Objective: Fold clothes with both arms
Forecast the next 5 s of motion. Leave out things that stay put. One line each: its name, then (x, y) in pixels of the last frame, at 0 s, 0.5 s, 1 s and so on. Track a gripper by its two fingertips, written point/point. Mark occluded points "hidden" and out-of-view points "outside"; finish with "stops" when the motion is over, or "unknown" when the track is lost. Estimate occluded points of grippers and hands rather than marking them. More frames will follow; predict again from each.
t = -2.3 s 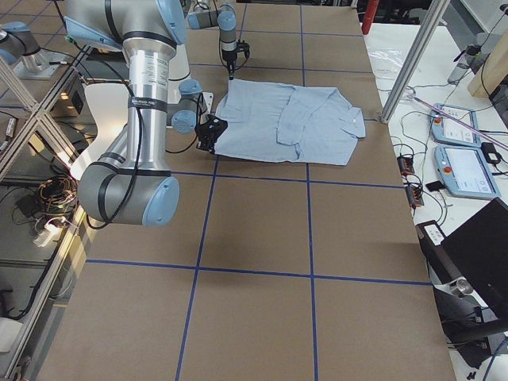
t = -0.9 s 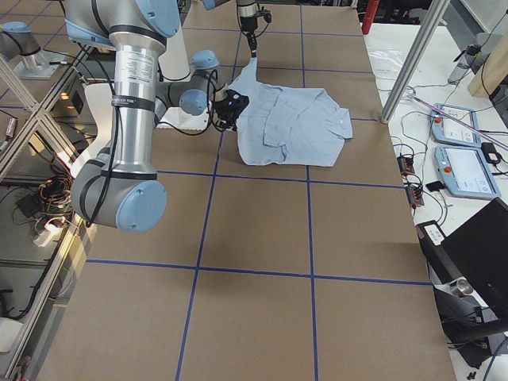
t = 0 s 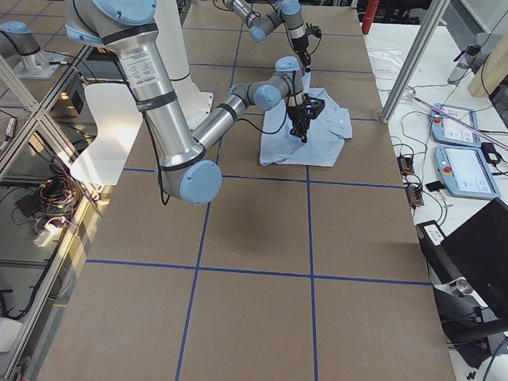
light blue shirt: (303, 127) (305, 127) (308, 127) (308, 127) (308, 128) (308, 128) (308, 128) (308, 128) (302, 129) (296, 130) (291, 131)
robot's left gripper: (311, 74)/(311, 74) (322, 81)/(322, 81) (326, 85)/(326, 85) (326, 84)/(327, 84) (321, 75)/(323, 77) (319, 73)/(321, 76) (319, 73)/(321, 76) (319, 74)/(321, 76) (319, 74)/(321, 76) (319, 74)/(321, 76) (315, 71)/(317, 73)
robot's right gripper: (308, 144)/(308, 144) (327, 157)/(327, 157) (332, 163)/(332, 163) (331, 160)/(328, 164) (306, 152)/(297, 166) (279, 150)/(268, 162) (277, 154)/(267, 163) (278, 154)/(269, 163) (274, 158)/(274, 158) (269, 154)/(269, 154) (231, 144)/(231, 144)

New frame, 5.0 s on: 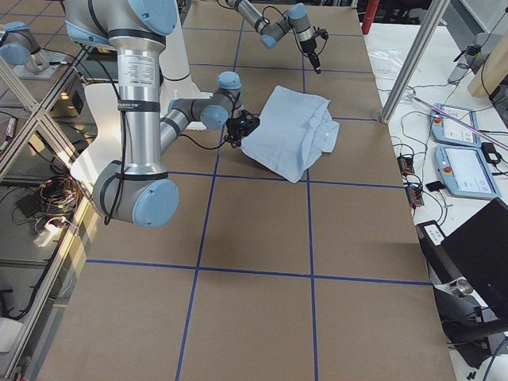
light blue shirt: (291, 131) (248, 142) (233, 146) (233, 146) (233, 146) (241, 142) (259, 132) (277, 123) (283, 120) stops
robot's left gripper: (315, 71)/(317, 73) (295, 67)/(297, 69) (262, 80)/(266, 83) (251, 93)/(256, 97) (253, 99)/(257, 102) (261, 100)/(261, 100) (295, 93)/(295, 93) (332, 92)/(332, 92) (332, 84)/(335, 87) (314, 69)/(316, 71) (311, 67)/(314, 70)
robot's right gripper: (231, 144)/(231, 144) (170, 138)/(169, 138) (197, 128)/(186, 135) (254, 117)/(238, 128) (270, 122)/(256, 135) (271, 125)/(258, 137) (272, 125)/(258, 137) (271, 123)/(258, 135) (257, 114)/(245, 126) (243, 112)/(228, 121) (245, 115)/(229, 122)

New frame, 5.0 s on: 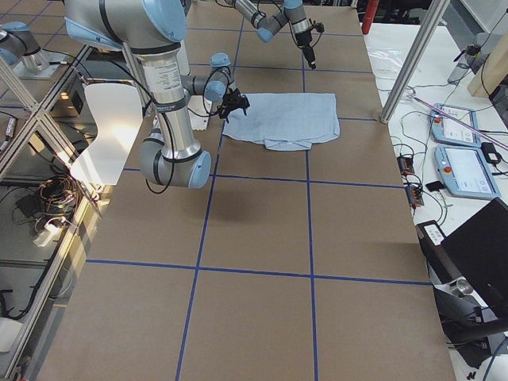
robot's left gripper: (311, 67)/(314, 70) (311, 67)/(314, 69) (312, 67)/(314, 69) (312, 67)/(314, 69) (310, 69)/(313, 71) (287, 75)/(291, 76) (244, 86)/(250, 87) (227, 93)/(232, 95) stops
robot's right gripper: (245, 115)/(229, 122) (241, 120)/(225, 126) (238, 123)/(223, 128) (235, 126)/(226, 129) stops

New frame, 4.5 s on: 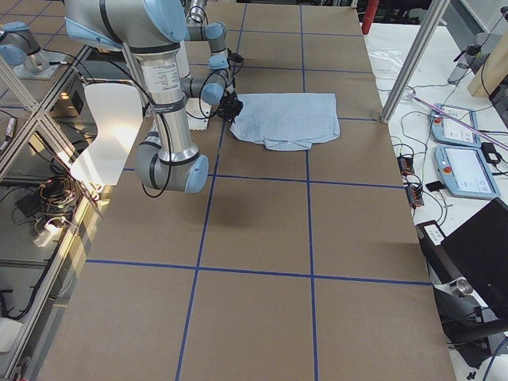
light blue shirt: (285, 120) (285, 120) (285, 120) (281, 120) (270, 120) (277, 121) (284, 121) (290, 122) (295, 122) stops
robot's left gripper: (227, 94)/(232, 96) (228, 95)/(233, 97) (230, 97)/(231, 97) (230, 92)/(230, 92) (230, 76)/(230, 76) (258, 72)/(259, 72) (290, 83)/(290, 83) (313, 89)/(313, 89) (322, 86)/(324, 87) (324, 81)/(328, 82) (310, 63)/(311, 66)
robot's right gripper: (233, 123)/(233, 124) (233, 123)/(233, 123) (233, 123)/(233, 123) (229, 120)/(228, 121) (220, 109)/(219, 109) (249, 108)/(249, 108) (286, 113)/(286, 113) (314, 118)/(314, 118) (323, 125)/(319, 127) (334, 124)/(321, 133) (334, 140)/(322, 153)

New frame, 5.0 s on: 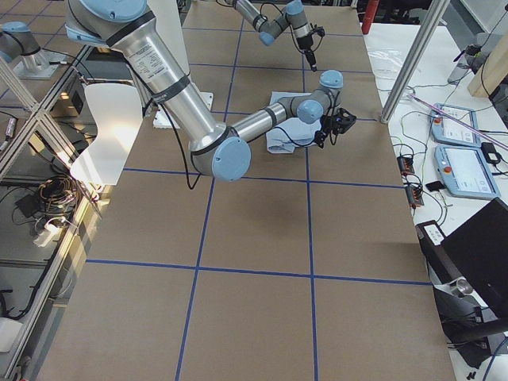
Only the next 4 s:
robot's left gripper: (310, 63)/(311, 66) (306, 32)/(304, 37) (299, 8)/(293, 14) outside/(288, 1) outside stops
robot's right gripper: (334, 140)/(322, 153) (319, 166)/(313, 183) (301, 202)/(300, 224) (277, 232)/(279, 258) (271, 238)/(272, 265) (272, 237)/(274, 263) (274, 237)/(273, 263) stops

